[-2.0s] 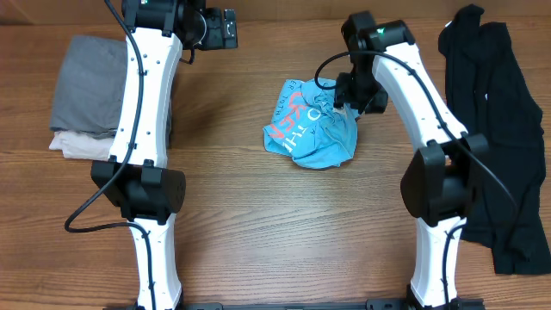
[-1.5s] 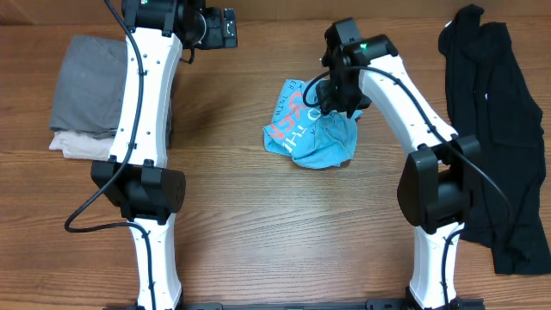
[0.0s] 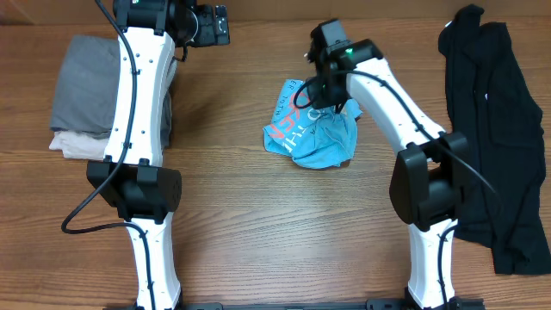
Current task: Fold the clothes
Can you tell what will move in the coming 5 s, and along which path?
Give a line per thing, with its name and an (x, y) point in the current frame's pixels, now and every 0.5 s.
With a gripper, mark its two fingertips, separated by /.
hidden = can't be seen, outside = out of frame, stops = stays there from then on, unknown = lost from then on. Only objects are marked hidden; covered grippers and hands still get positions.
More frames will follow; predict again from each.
blue printed t-shirt: (313, 124) (317, 122) (317, 122) (317, 122) (317, 122) (284, 114) (235, 65) (124, 45) (46, 51) (49, 55) (71, 64)
robot's left gripper: (182, 37)/(225, 31) (181, 37)/(225, 32) (291, 58)/(331, 74) (339, 105)/(375, 125) (329, 118)/(361, 138) (310, 124)/(311, 125) (248, 38)/(250, 39) (116, 4)/(119, 5) (7, 31)/(10, 32) (60, 47)/(62, 48) (130, 68)/(168, 81)
robot's right gripper: (324, 98)/(325, 98) (361, 97)/(388, 102) (445, 85)/(478, 110) (457, 88)/(489, 116) (457, 88)/(489, 117) (457, 88)/(489, 117) (457, 88)/(489, 117) (453, 88)/(485, 117) (453, 90)/(484, 119) (446, 88)/(478, 116) (445, 87)/(477, 115)

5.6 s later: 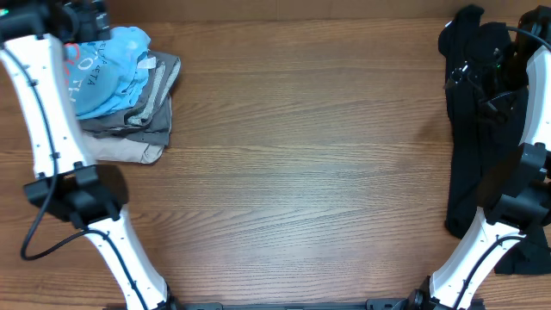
robot's left gripper: (52, 32)/(101, 25) (94, 105)/(132, 96) (89, 84)/(130, 77) (70, 60)/(116, 53) (70, 60)/(116, 53) (70, 60)/(116, 53) (71, 60)/(117, 53) (71, 60)/(117, 53) (71, 60)/(117, 53) (71, 60)/(117, 53) (71, 41)/(125, 37)
robot's right gripper: (445, 88)/(477, 116) (435, 86)/(468, 113) (459, 46)/(496, 73) (489, 23)/(533, 52) (497, 29)/(545, 56) outside/(510, 12) (425, 111)/(473, 117) (407, 165)/(449, 169) (406, 171)/(447, 176) stops

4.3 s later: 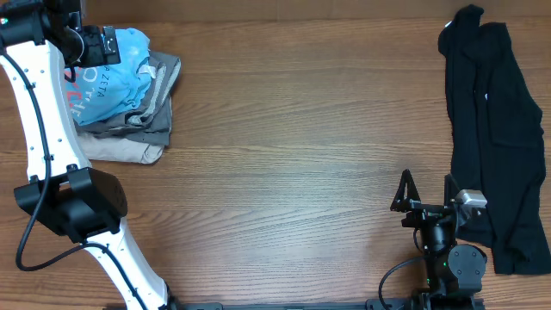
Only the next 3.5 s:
robot's left gripper: (71, 60)/(117, 53) (71, 59)/(117, 52) (112, 105)/(172, 112) (130, 155)/(187, 166) (152, 168)/(202, 179) (161, 178)/(207, 188) stops

